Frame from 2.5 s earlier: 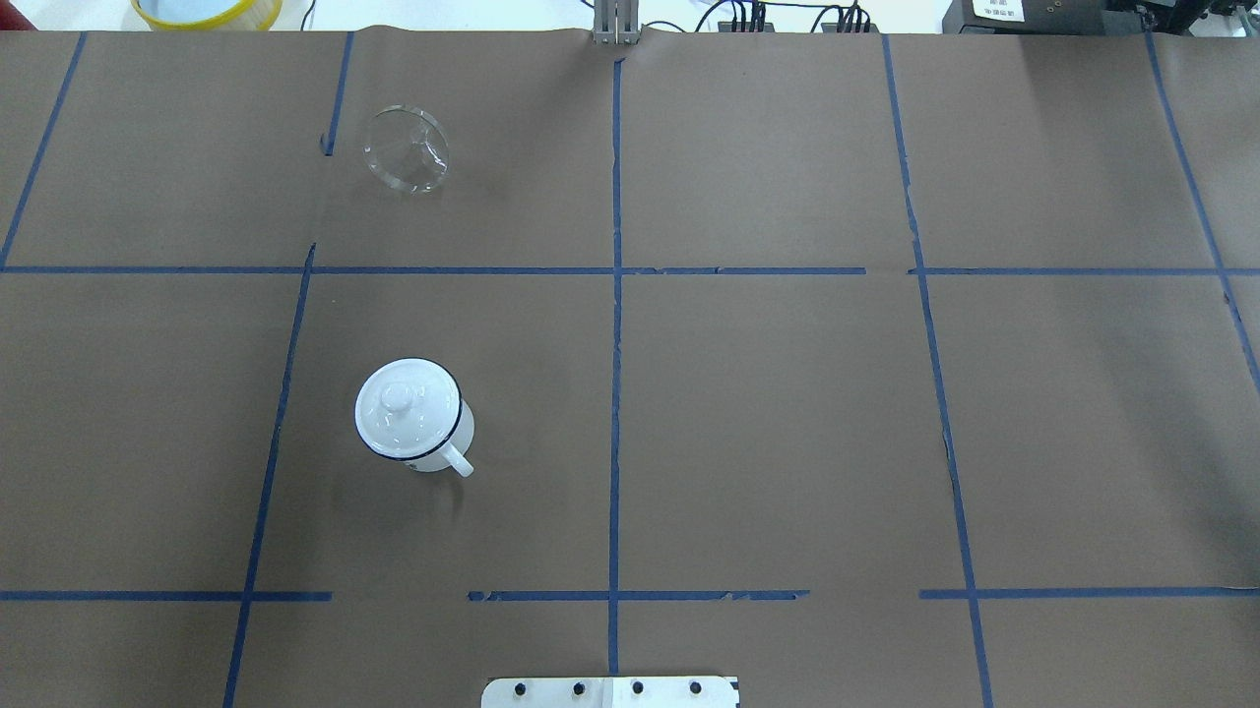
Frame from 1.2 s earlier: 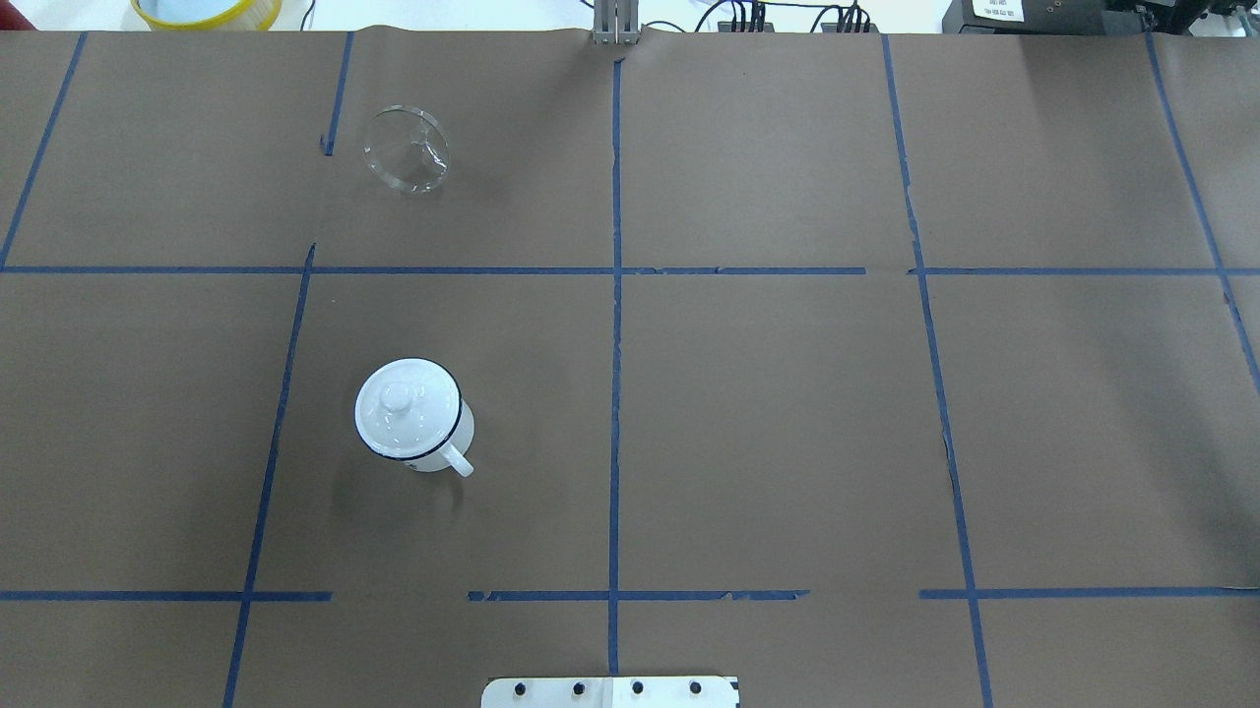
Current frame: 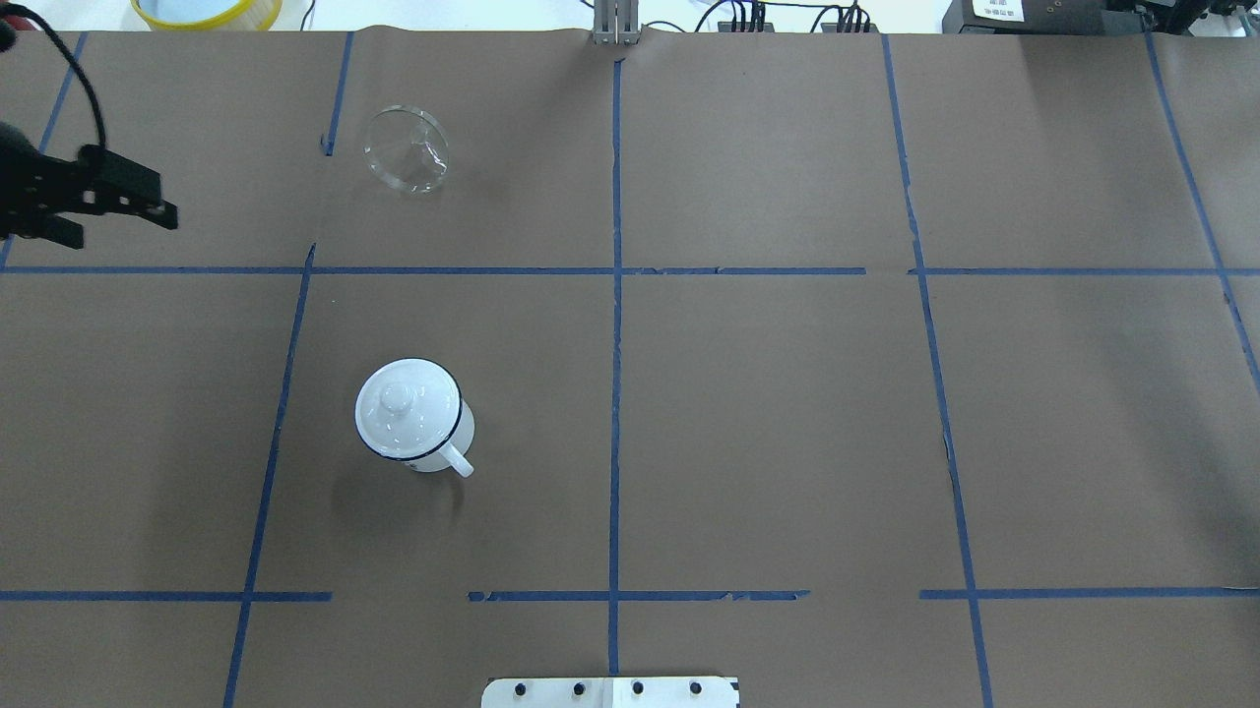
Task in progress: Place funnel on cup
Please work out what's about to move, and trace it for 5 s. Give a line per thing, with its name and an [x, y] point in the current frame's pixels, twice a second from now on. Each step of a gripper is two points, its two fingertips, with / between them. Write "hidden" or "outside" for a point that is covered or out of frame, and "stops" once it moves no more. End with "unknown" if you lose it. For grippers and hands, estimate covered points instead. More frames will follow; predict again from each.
white round lid: [407, 407] [407, 407] [407, 407] [407, 407] [407, 407] [407, 407] [407, 407] [407, 407] [407, 407] [400, 404] [319, 410]
robot's left gripper: [92, 240]/[181, 224] [284, 332]/[374, 309] [330, 382]/[417, 357] [354, 388]/[438, 365] [358, 389]/[439, 368] [359, 392]/[437, 372] [359, 395]/[436, 375] [363, 400]/[437, 381] [384, 399]/[416, 391] [373, 394]/[407, 386] [281, 388]/[318, 384]

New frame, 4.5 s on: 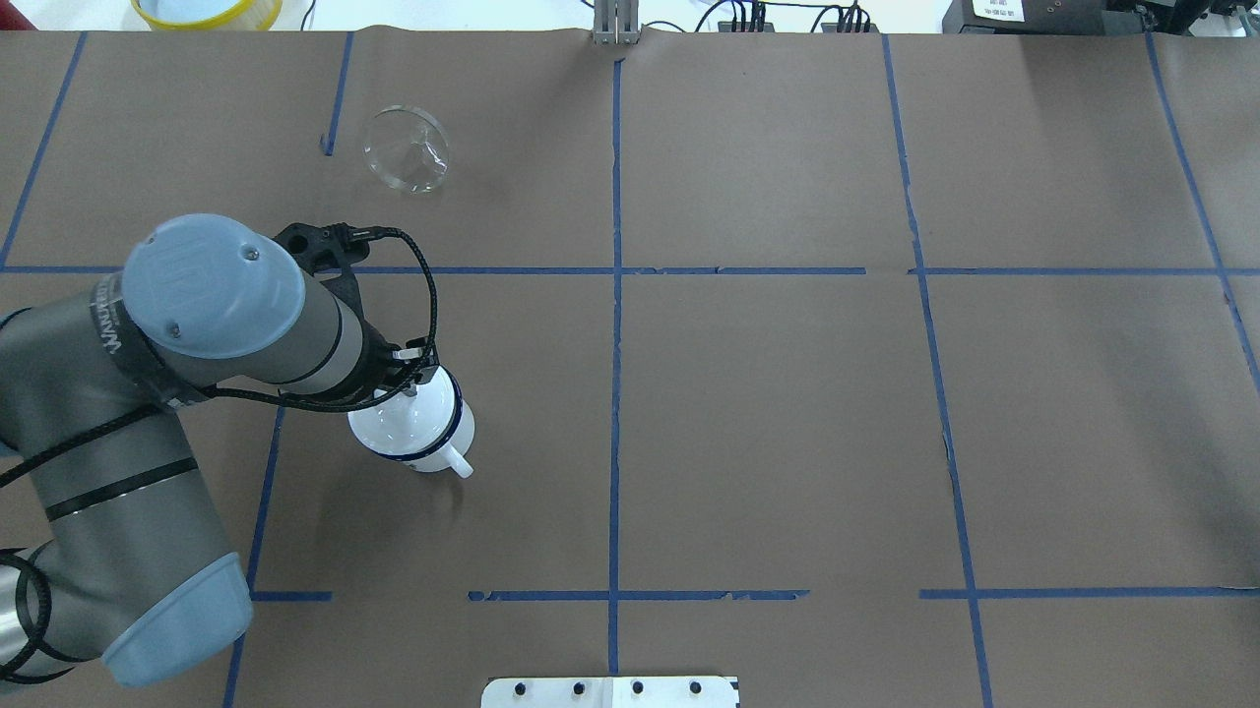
white round lid: [402, 405] [323, 409] [248, 445] [285, 468] [300, 479] [314, 489] stops
robot's left gripper: [374, 395]/[407, 387] [285, 387]/[323, 383] [213, 434]/[248, 430] [264, 470]/[295, 465] [278, 482]/[308, 477] [274, 482]/[332, 472] [240, 429]/[321, 410] [272, 303]/[340, 253] [359, 210]/[393, 140] [389, 161]/[395, 88] [401, 138]/[401, 73]

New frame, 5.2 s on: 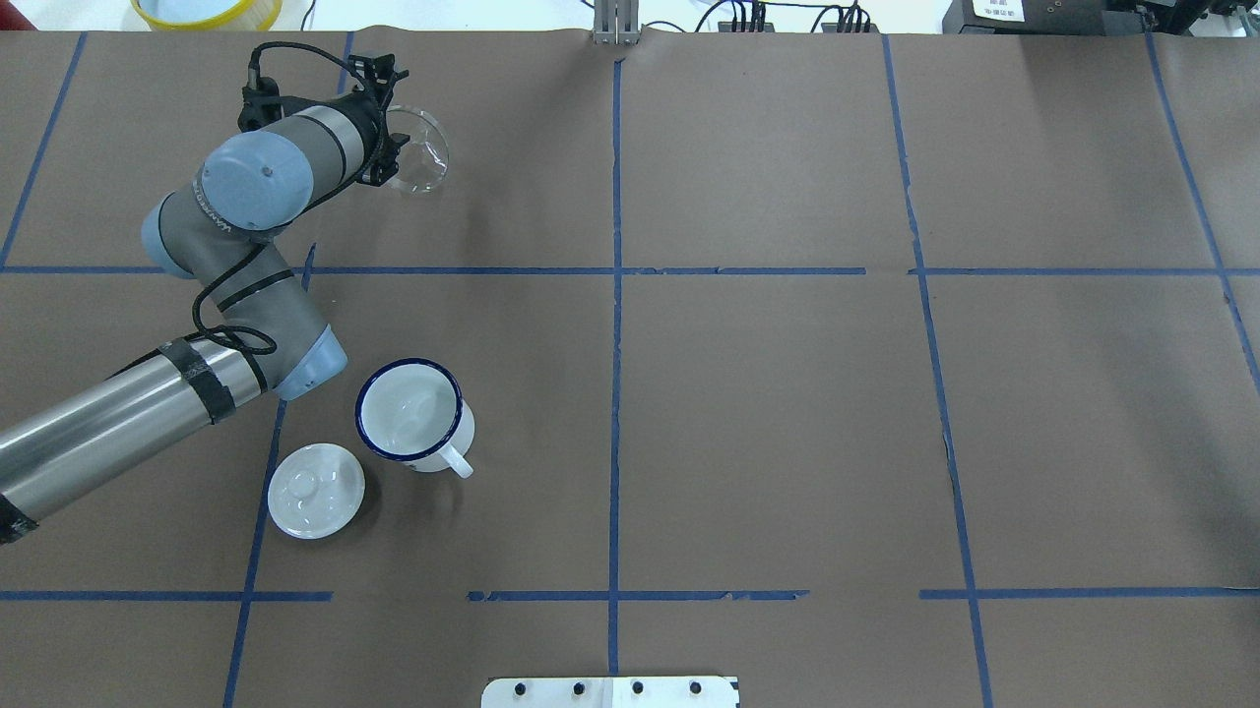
clear glass funnel: [406, 149] [409, 146] [417, 121] [410, 102] [396, 93] [352, 199] [373, 321] [396, 407] [401, 408] stops
robot's left gripper: [400, 135]/[400, 75] [403, 123]/[403, 84] [406, 90]/[406, 88] [418, 4]/[418, 1] [409, 33]/[410, 29] [390, 159]/[393, 157] [413, 292]/[417, 291] [437, 380]/[440, 379] [450, 385]/[453, 384] stops

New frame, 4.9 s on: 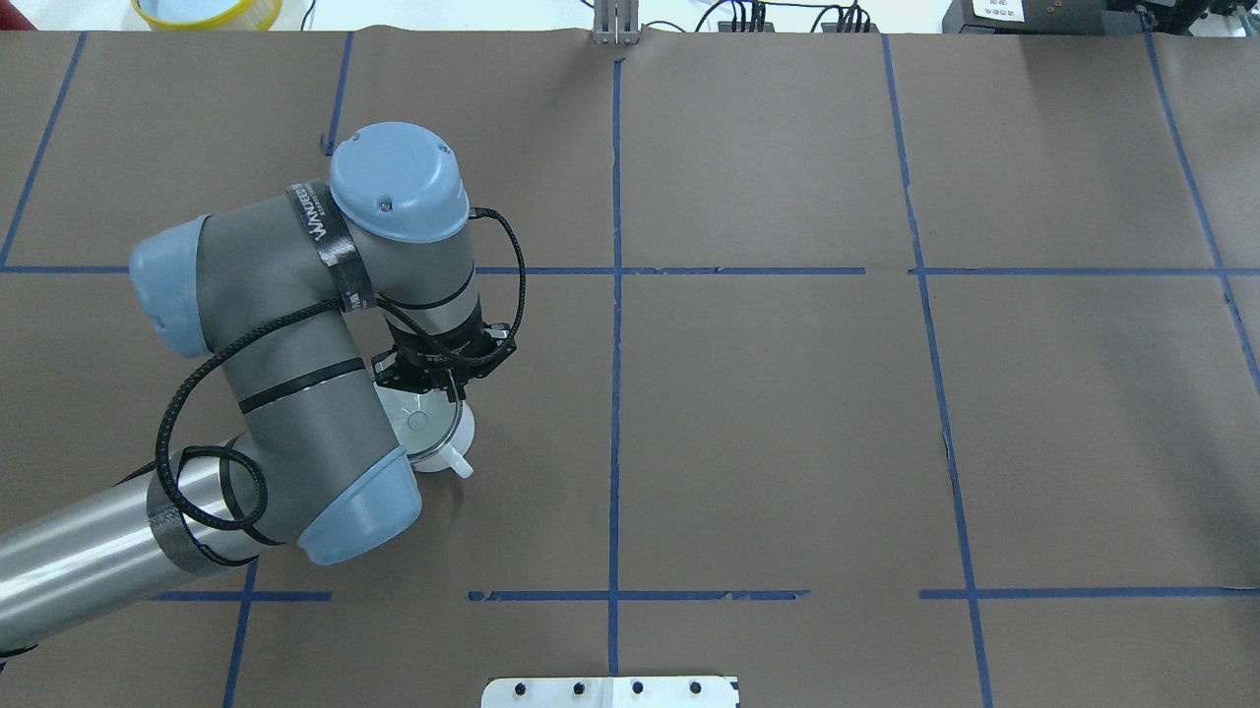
robot's left gripper: [453, 394]/[456, 393] [452, 395]/[455, 394] [446, 396]/[466, 391] [395, 380]/[470, 363] [248, 328]/[341, 319] [27, 271]/[124, 281] outside outside outside outside outside

